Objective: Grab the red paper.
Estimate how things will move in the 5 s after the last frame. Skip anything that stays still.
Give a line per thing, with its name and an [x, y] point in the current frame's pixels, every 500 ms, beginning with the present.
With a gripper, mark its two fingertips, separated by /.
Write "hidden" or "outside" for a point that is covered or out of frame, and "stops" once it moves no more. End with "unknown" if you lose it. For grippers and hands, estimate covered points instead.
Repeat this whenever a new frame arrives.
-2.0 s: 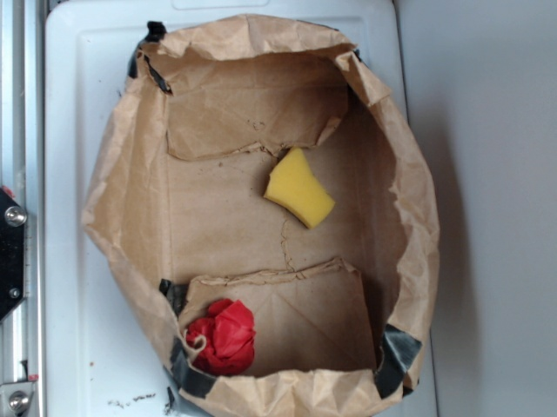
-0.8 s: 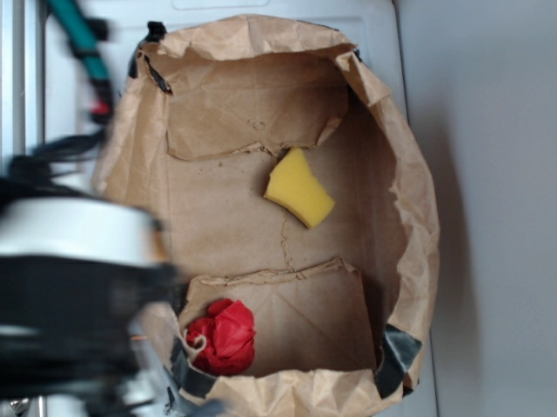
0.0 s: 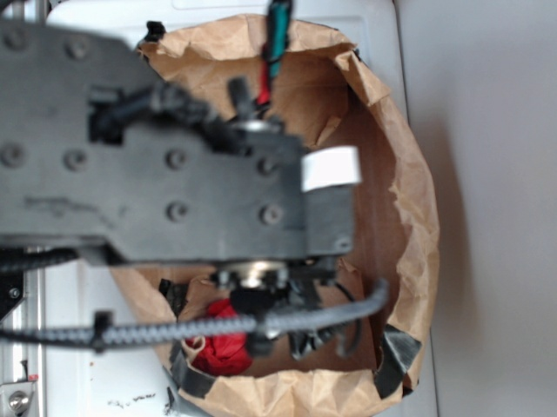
crumpled red paper: [221, 337] [221, 337] [221, 337] [221, 337] [221, 337] [223, 338] [231, 341] [222, 335] stops
black robot gripper: [218, 248]/[259, 313] [194, 267]/[230, 330] [170, 287]/[200, 347] [169, 285]/[200, 347] [168, 285]/[198, 347] [180, 289]/[213, 353] [218, 300]/[255, 360] [214, 293]/[256, 347] [215, 274]/[259, 328] [217, 255]/[262, 309] [217, 249]/[263, 303]

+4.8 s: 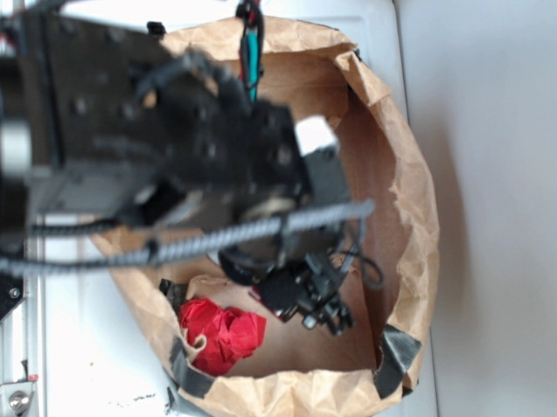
crumpled red paper: [222, 335] [222, 335] [222, 335] [222, 335] [225, 339] [228, 340] [232, 342] [237, 343] hidden hidden [238, 319]
black robot gripper: [218, 243]/[264, 298] [215, 257]/[262, 312] [198, 278]/[237, 334] [182, 301]/[214, 356] [195, 313]/[231, 367] [197, 314]/[234, 368] [200, 315]/[237, 370] [207, 321]/[238, 368] [226, 325]/[253, 369] [240, 326]/[265, 367] [225, 299]/[250, 340]

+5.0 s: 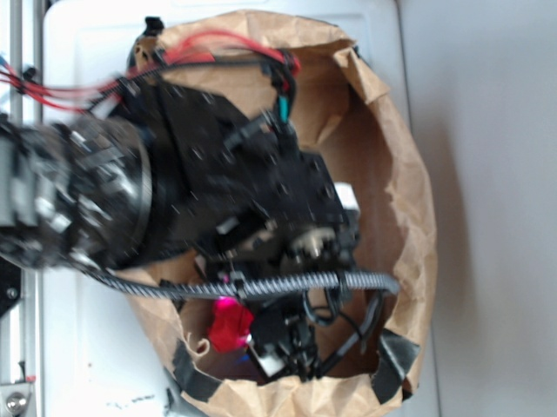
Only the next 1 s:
crumpled red paper: [238, 319] [242, 280] [261, 250]
black robot gripper: [225, 299]/[250, 340] [229, 252]/[261, 296] [245, 217]/[280, 260]

